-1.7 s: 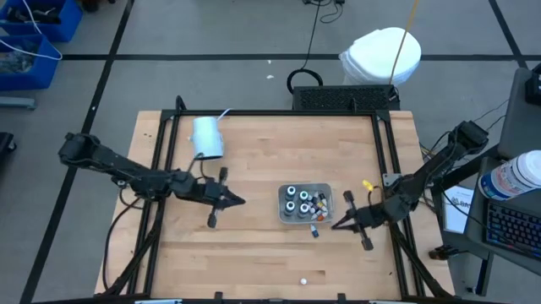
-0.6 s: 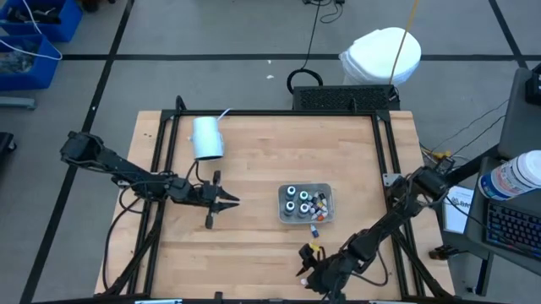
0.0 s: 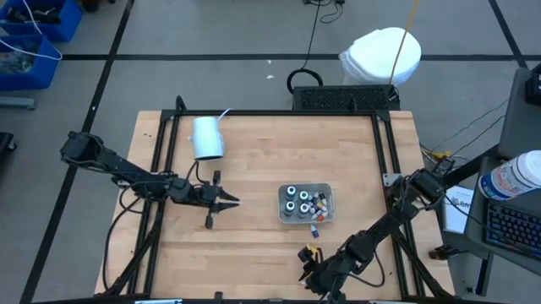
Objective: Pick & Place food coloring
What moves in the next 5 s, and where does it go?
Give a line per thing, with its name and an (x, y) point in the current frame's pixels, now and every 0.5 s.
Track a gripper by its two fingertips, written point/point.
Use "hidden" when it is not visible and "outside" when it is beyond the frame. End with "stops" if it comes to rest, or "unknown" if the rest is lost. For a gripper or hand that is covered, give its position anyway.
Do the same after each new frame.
small white-capped food coloring bottle: (303, 281) (303, 281) (303, 281) (303, 281) (303, 280) (303, 280) (303, 280) (302, 280) (302, 275) (306, 260) (311, 235)
robot's left gripper: (241, 201)/(240, 205) (241, 201)/(240, 205) (241, 201)/(240, 205) (241, 201)/(240, 205) (241, 201)/(240, 205) (238, 213)/(237, 217) (238, 212)/(237, 215) (238, 212)/(237, 215) (237, 215)/(236, 219) stops
robot's right gripper: (304, 288)/(299, 281) (302, 286)/(299, 281) (302, 286)/(299, 280) (303, 287)/(299, 279) (304, 284)/(299, 275) (303, 285)/(299, 276) (303, 285)/(299, 277) (302, 282)/(300, 279) (301, 283)/(299, 280) (303, 249)/(302, 245) (312, 207)/(313, 204)

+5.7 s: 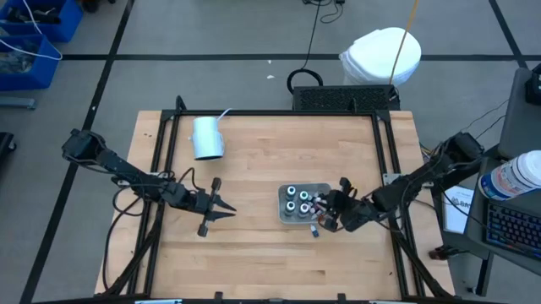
robot's left gripper: (237, 212)/(237, 215) (239, 205)/(238, 209) (232, 224)/(231, 228) (230, 229)/(228, 232) (230, 229)/(228, 233) (230, 229)/(228, 233) (230, 229)/(229, 233) (231, 229)/(229, 233) (237, 215)/(236, 218) (236, 220)/(235, 224) (235, 223)/(234, 227)
robot's right gripper: (316, 201)/(317, 198) (314, 193)/(315, 191) (314, 195)/(315, 193) (315, 201)/(316, 198) (315, 194)/(317, 191) (316, 195)/(317, 193) (315, 196)/(316, 194) (314, 196)/(317, 191) (317, 205)/(319, 198) (314, 263)/(313, 255) (310, 251)/(312, 247)

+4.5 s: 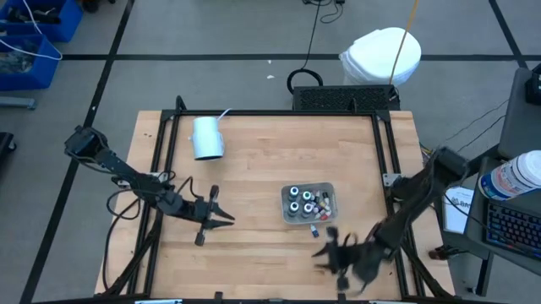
robot's left gripper: (236, 220)/(235, 224) (235, 223)/(234, 227) (235, 222)/(234, 226) (235, 222)/(234, 227) (233, 227)/(232, 231) (233, 228)/(231, 232) (229, 235)/(227, 239) stops
robot's right gripper: (314, 263)/(313, 255) (310, 251)/(312, 247) (310, 238)/(313, 234) (313, 232)/(318, 228) (315, 245)/(316, 240) (316, 235)/(318, 229) (315, 234)/(318, 225) (317, 228)/(320, 220) (319, 226)/(321, 218) (318, 226)/(320, 218) (315, 229)/(316, 220)

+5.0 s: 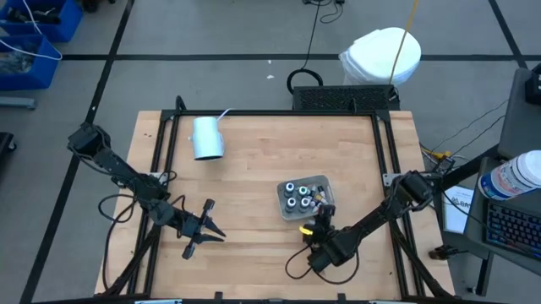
robot's left gripper: (227, 238)/(225, 242) (227, 238)/(225, 242) (227, 238)/(225, 242) (227, 238)/(225, 242) (227, 238)/(225, 242) (227, 238)/(225, 242) (227, 238)/(225, 242) (233, 242)/(231, 246) (256, 233)/(254, 248) (263, 206)/(265, 227) (265, 207)/(267, 226)
robot's right gripper: (315, 229)/(316, 220) (318, 238)/(319, 229) (312, 250)/(313, 243) (315, 244)/(316, 231) (320, 241)/(321, 229) (318, 238)/(319, 228) (315, 242)/(315, 239) (283, 243)/(283, 239) (266, 228)/(267, 224) (266, 221)/(266, 218) (262, 221)/(262, 218)

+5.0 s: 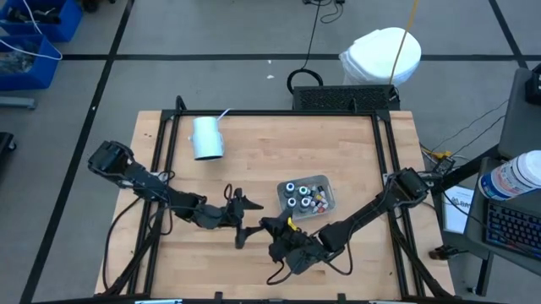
blue food coloring bottle: (265, 224) (265, 222) (266, 223) (267, 226) (263, 243) (263, 247) (264, 241) (264, 238) (264, 236) (267, 235) (270, 236)
robot's left gripper: (265, 207)/(267, 226) (266, 214)/(267, 224) (266, 218)/(266, 224) (265, 223)/(264, 228) (262, 244)/(260, 249) (262, 243)/(260, 249) (263, 238)/(262, 244) (264, 236)/(262, 241) stops
robot's right gripper: (262, 221)/(262, 218) (262, 221)/(262, 217) (262, 221)/(262, 217) (272, 235)/(272, 228) (277, 244)/(277, 238) (267, 244)/(267, 237) (267, 244)/(267, 240) (263, 237)/(263, 233) (266, 235)/(266, 233) (269, 235)/(269, 233) (272, 235)/(273, 233)

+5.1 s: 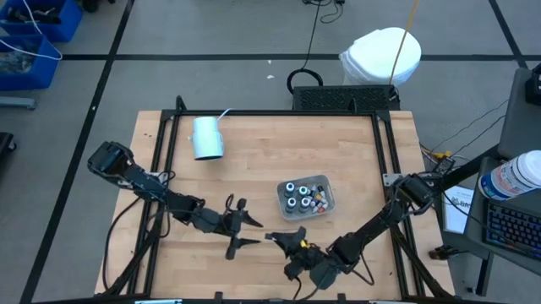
blue food coloring bottle: (270, 237) (292, 220) (305, 197) (309, 195) (303, 196) stops
robot's left gripper: (264, 230)/(261, 243) (263, 225)/(258, 248) (262, 225)/(258, 248) (262, 225)/(257, 247) (261, 225)/(257, 247) (262, 225)/(258, 248) (262, 225)/(258, 248) (262, 225)/(258, 248) (261, 224)/(258, 241) (269, 221)/(269, 222) (269, 210)/(269, 210)
robot's right gripper: (273, 237)/(273, 235) (286, 223)/(286, 221) (297, 194)/(297, 191) (326, 192)/(325, 188) (325, 201)/(324, 197) (320, 200)/(320, 196) (323, 200)/(322, 194) (327, 197)/(327, 188) (335, 185)/(335, 184) (352, 185)/(352, 184) (338, 192)/(338, 192)

